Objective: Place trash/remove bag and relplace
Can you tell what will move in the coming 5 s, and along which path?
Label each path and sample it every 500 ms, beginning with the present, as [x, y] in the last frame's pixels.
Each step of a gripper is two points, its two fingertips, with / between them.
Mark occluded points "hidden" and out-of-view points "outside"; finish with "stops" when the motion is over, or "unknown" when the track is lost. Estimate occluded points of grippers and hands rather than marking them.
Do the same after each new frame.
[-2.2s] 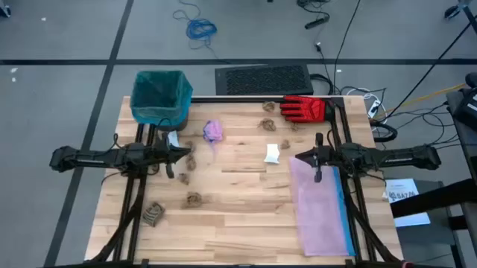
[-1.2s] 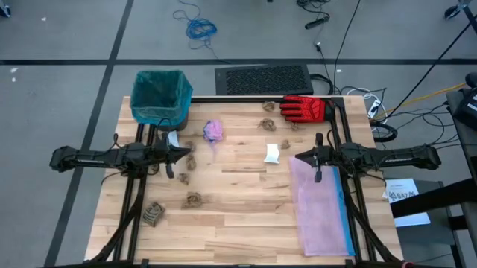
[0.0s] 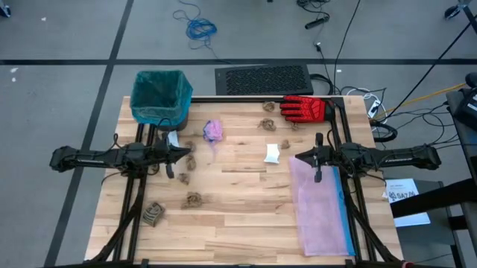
robot's left gripper: [192, 152]/[192, 152] [192, 151]/[192, 151] [193, 152]/[193, 152] [200, 164]/[200, 164] [189, 159]/[189, 159] [184, 165]/[185, 166] [191, 159]/[195, 164] [187, 160]/[191, 165] [192, 162]/[195, 165] [209, 159]/[209, 159] [201, 153]/[204, 159]

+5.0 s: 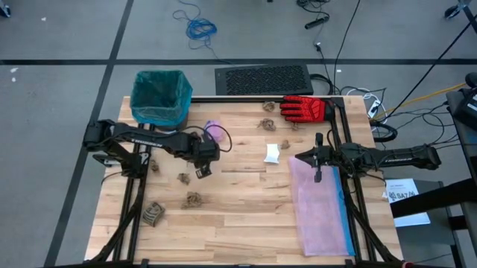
robot's left gripper: [201, 153]/[204, 159] [198, 153]/[201, 162] [202, 156]/[202, 156] [188, 153]/[189, 155] [184, 151]/[187, 160] [186, 155]/[188, 160] [194, 155]/[194, 156] [194, 119]/[194, 120] [174, 88]/[174, 89] [161, 83]/[162, 84] [153, 76]/[160, 83]

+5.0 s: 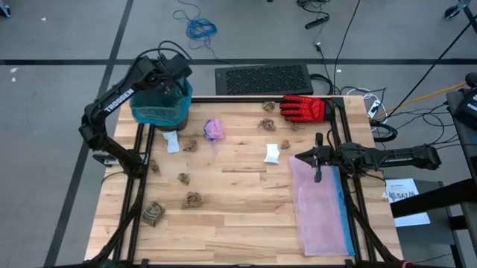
trash bin with teal liner: [161, 100] [161, 100] [164, 101] [169, 105] stops
robot's left gripper: [153, 76]/[160, 83] [160, 84]/[167, 92] [177, 100]/[183, 107] [184, 106]/[189, 114] [194, 112]/[197, 121] [209, 121]/[211, 130] [216, 124]/[216, 132] [214, 127]/[215, 135] [218, 131]/[218, 132] [213, 113]/[213, 113] [176, 84]/[176, 84]

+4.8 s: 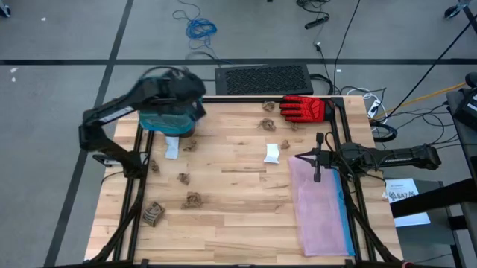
robot's left gripper: [192, 90]/[192, 90] [168, 82]/[168, 82] [171, 83]/[175, 90] [166, 84]/[170, 90] [182, 109]/[182, 109] [189, 121]/[189, 122] [180, 116]/[180, 116] [184, 120]/[184, 120] [196, 142]/[196, 142] [193, 149]/[193, 149] [188, 145]/[189, 151]

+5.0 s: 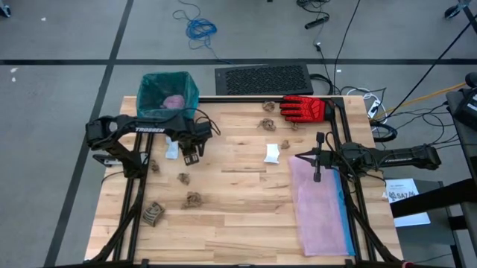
robot's left gripper: [188, 145]/[189, 151] [191, 149]/[191, 150] [203, 148]/[203, 148] [190, 112]/[190, 112] [165, 85]/[166, 86] [159, 82]/[166, 89] [185, 121]/[185, 121] [175, 147]/[175, 147] [174, 145]/[178, 148] stops

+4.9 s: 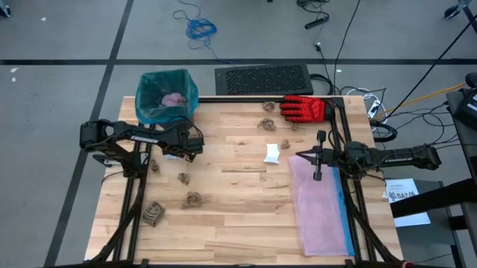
white paper scrap: [172, 147] hidden hidden hidden hidden hidden hidden [221, 140] hidden [174, 99] hidden
robot's left gripper: [173, 144]/[179, 147] [174, 143]/[179, 146] [176, 146]/[176, 146] [176, 148]/[176, 148] [171, 144]/[176, 147] [173, 142]/[173, 143] [185, 153]/[185, 153] [217, 141]/[217, 141] [179, 90]/[179, 90] [166, 85]/[169, 88] [179, 114]/[179, 114]

